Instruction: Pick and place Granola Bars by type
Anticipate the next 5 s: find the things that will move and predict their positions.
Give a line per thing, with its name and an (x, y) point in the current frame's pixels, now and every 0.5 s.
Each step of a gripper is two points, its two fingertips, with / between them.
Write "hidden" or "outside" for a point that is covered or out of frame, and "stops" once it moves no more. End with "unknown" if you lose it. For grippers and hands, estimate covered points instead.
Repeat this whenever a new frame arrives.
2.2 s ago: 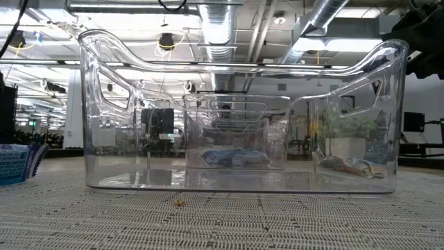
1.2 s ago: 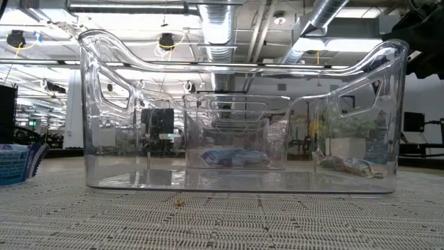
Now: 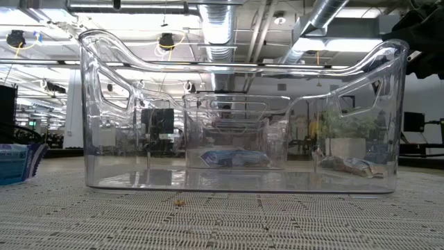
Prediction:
blue and purple granola bar: (19, 164) (10, 160) (6, 161) hidden hidden hidden hidden hidden hidden hidden hidden

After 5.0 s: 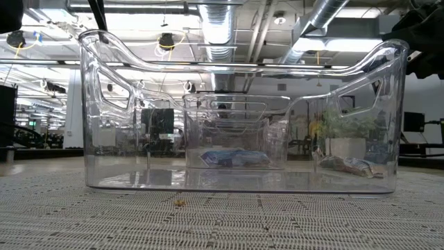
blue and purple granola bar: hidden hidden hidden hidden hidden hidden (231, 52) (234, 80) (238, 126) (237, 151) (235, 152)
robot's left gripper: outside outside outside outside outside outside (244, 18)/(244, 16) (233, 88)/(233, 88) (235, 114)/(235, 114) (236, 111)/(237, 110) (246, 6)/outside

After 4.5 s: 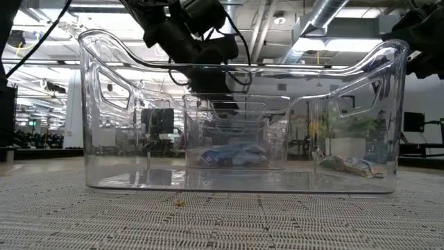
robot's left gripper: (236, 111)/(237, 110) (246, 6)/outside outside outside outside outside outside outside outside outside outside

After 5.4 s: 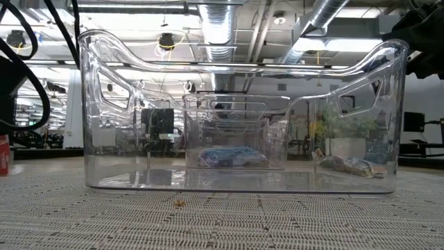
blue, green and red granola bar: hidden (3, 160) (25, 83) hidden hidden hidden (259, 17) (205, 81) (203, 151) (216, 159) (216, 159)
robot's left gripper: outside outside outside outside outside outside outside (214, 76)/(214, 73) (210, 77)/(210, 73) (209, 60)/(206, 46) (193, 8)/outside

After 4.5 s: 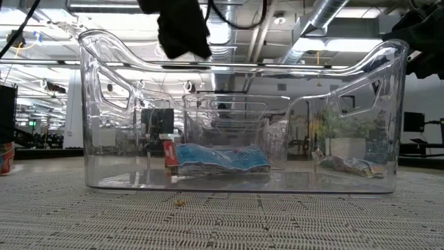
robot's left gripper: (209, 60)/(206, 46) (193, 8)/outside (114, 43)/(109, 20) (54, 44)/(48, 16) outside outside outside outside outside outside (19, 102)/(15, 90)

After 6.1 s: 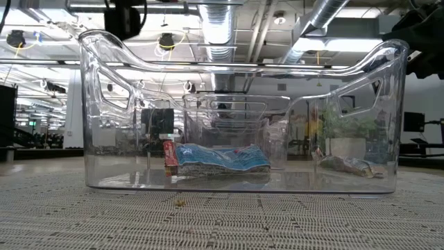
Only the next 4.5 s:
blue, green and red granola bar: (216, 159) (216, 159) (216, 159) (213, 160) (193, 159) (170, 157) (164, 157) stops
blue, green and red granola bar: hidden hidden (207, 86) (260, 151) (233, 163) (183, 158) (173, 159) stops
clear plastic bin: (241, 124) (241, 124) (241, 124) (241, 124) (235, 123) (228, 123) stops
grey woven placemat: (222, 210) (222, 210) (222, 210) (222, 210) (218, 210) (212, 210) stops
robot's left gripper: outside outside (221, 85)/(219, 78) (217, 90)/(214, 78) (175, 89)/(169, 75) (112, 78)/(99, 64) (122, 57)/(110, 45) (98, 82)/(85, 72) (103, 53)/(91, 42) (110, 45)/(99, 36)

